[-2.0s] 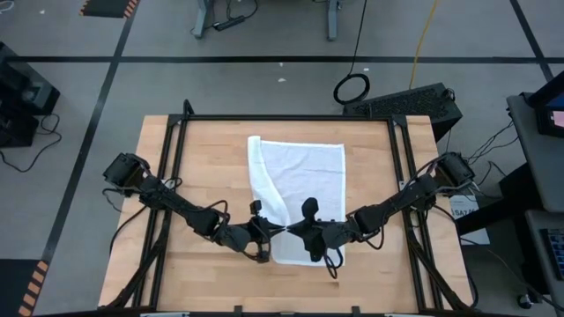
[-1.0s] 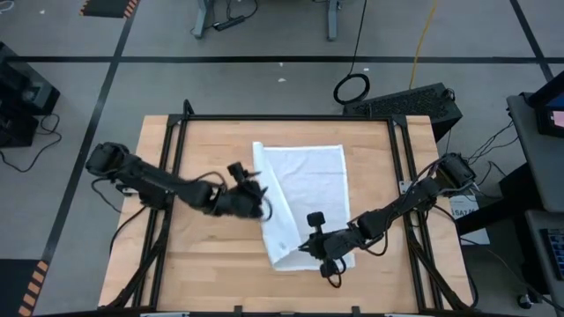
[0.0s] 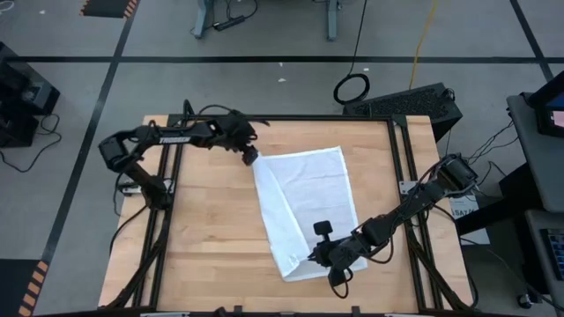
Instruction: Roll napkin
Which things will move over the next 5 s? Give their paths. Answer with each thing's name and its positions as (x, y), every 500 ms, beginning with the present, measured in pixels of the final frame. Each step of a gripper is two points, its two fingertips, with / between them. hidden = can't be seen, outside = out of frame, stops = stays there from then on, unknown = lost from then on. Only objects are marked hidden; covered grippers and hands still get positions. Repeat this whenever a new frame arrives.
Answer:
white cloth napkin: (308, 212) (308, 213) (310, 213) (312, 213) (305, 213) (295, 213) stops
robot's left gripper: (251, 143)/(257, 152) (255, 154)/(259, 162) (267, 160)/(267, 160) (271, 151)/(271, 151) (261, 158)/(261, 158) (256, 154)/(256, 154) (263, 153)/(264, 153) (265, 155)/(265, 156) (264, 154)/(264, 155) (265, 156)/(265, 156) (268, 149)/(269, 153)
robot's right gripper: (309, 259)/(309, 259) (309, 259)/(309, 258) (315, 263)/(315, 263) (327, 269)/(327, 268) (340, 262)/(340, 261) (337, 262)/(337, 262) (343, 247)/(343, 247) (348, 242)/(347, 242) (349, 240)/(349, 240) (351, 235)/(350, 230) (351, 244)/(353, 235)

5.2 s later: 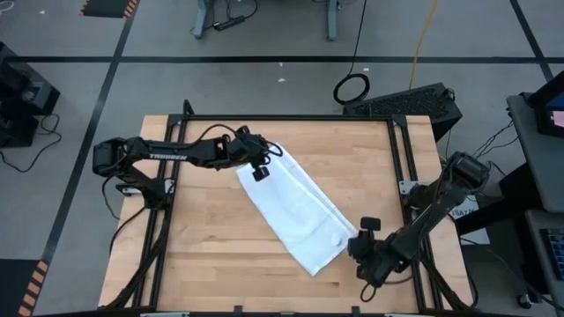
white cloth napkin: (296, 209) (296, 209) (297, 208) (300, 206) (300, 204) (289, 206) (278, 207) (267, 209) (260, 206) stops
robot's left gripper: (266, 147)/(269, 152) (261, 155)/(263, 160) (258, 165)/(260, 171) (269, 205)/(268, 211) (270, 216)/(268, 221) (252, 212)/(250, 217) (250, 204)/(248, 210) (269, 249)/(267, 256) (246, 240)/(244, 246) (271, 259)/(269, 266) (277, 262)/(274, 277)
robot's right gripper: (353, 250)/(354, 240) (350, 244)/(352, 236) (353, 238)/(353, 238) (360, 230)/(360, 230) (361, 227)/(361, 227) (345, 245)/(345, 245) (319, 245)/(319, 245) (308, 248)/(308, 248) (300, 259)/(300, 259) (295, 261)/(295, 261) (288, 265)/(288, 265)

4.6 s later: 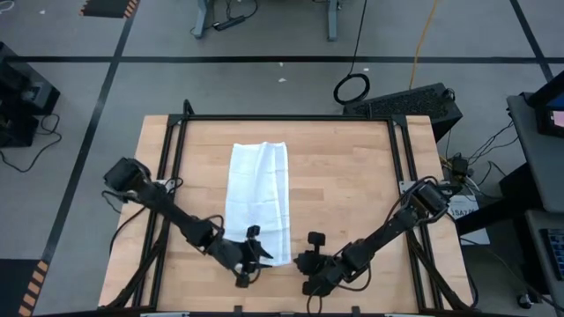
robot's right gripper: (294, 260)/(294, 260) (288, 265)/(288, 265) (287, 265)/(287, 265) (286, 265)/(286, 265) (284, 267)/(284, 267) (284, 267)/(284, 267) (284, 267)/(284, 267) (284, 266)/(284, 266) (285, 268)/(285, 267) (297, 268)/(297, 258) (287, 264)/(287, 258)

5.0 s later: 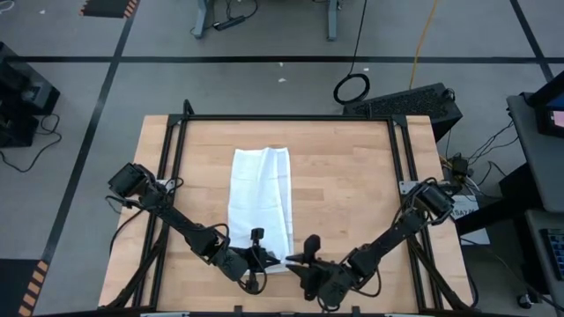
white cloth napkin: (261, 211) (261, 211) (261, 211) (263, 212) (266, 214) (269, 215) (272, 217) (272, 217) (272, 211) (269, 211) (267, 213)
robot's left gripper: (280, 263)/(280, 263) (279, 261)/(279, 265) (255, 269)/(257, 282) (241, 269)/(243, 281) (237, 266)/(239, 273) (240, 247)/(243, 254) (242, 247)/(244, 253) (251, 274)/(253, 285) (255, 262)/(261, 275) (240, 261)/(241, 263) (242, 261)/(248, 272)
robot's right gripper: (287, 264)/(287, 258) (287, 259)/(287, 259) (289, 258)/(289, 258) (289, 259)/(289, 259) (300, 261)/(300, 261) (306, 264)/(306, 264) (309, 267)/(309, 267) (308, 266)/(308, 266) (308, 267)/(308, 267) (300, 266)/(300, 266) (298, 267)/(298, 267)

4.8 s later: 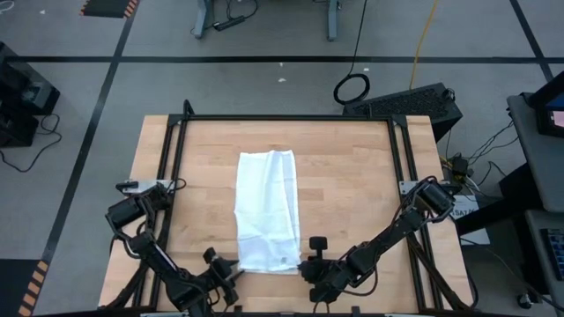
robot's left gripper: (239, 261)/(244, 271) (243, 267)/(245, 271) (244, 274)/(245, 276) (244, 276)/(245, 279) (241, 272)/(246, 285) (253, 244)/(258, 258) (251, 188)/(256, 202) (250, 173)/(254, 185) (239, 172)/(244, 183) (241, 176)/(244, 183) (244, 179)/(246, 186)
robot's right gripper: (298, 266)/(298, 266) (300, 270)/(300, 270) (300, 272)/(300, 272) (301, 275)/(301, 274) (304, 283)/(303, 274) (301, 250)/(301, 245) (288, 205)/(288, 203) (288, 157)/(288, 154) (279, 154)/(278, 145) (275, 156)/(275, 148) (278, 159)/(278, 150)

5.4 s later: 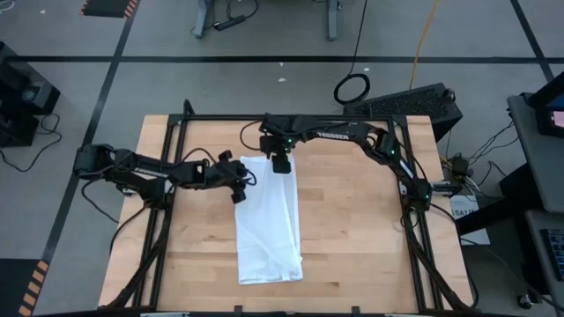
white cloth napkin: (268, 219) (268, 219) (269, 218) (267, 216) (264, 214) (252, 212) (251, 218) (256, 227) stops
robot's left gripper: (248, 171)/(251, 178) (244, 173)/(247, 181) (243, 174)/(246, 182) (244, 170)/(245, 178) (248, 174)/(247, 176) (249, 163)/(249, 165) (258, 185)/(257, 187) (257, 191)/(257, 193) (260, 189)/(260, 191) (259, 185)/(259, 188) (259, 183)/(259, 185)
robot's right gripper: (273, 160)/(273, 152) (274, 161)/(274, 161) (284, 158)/(284, 157) (295, 177)/(295, 176) (294, 187)/(294, 186) (286, 205)/(286, 204) (295, 193)/(297, 189) (302, 193)/(305, 186) (306, 183)/(308, 175) (303, 186)/(304, 179) (303, 183)/(304, 180)

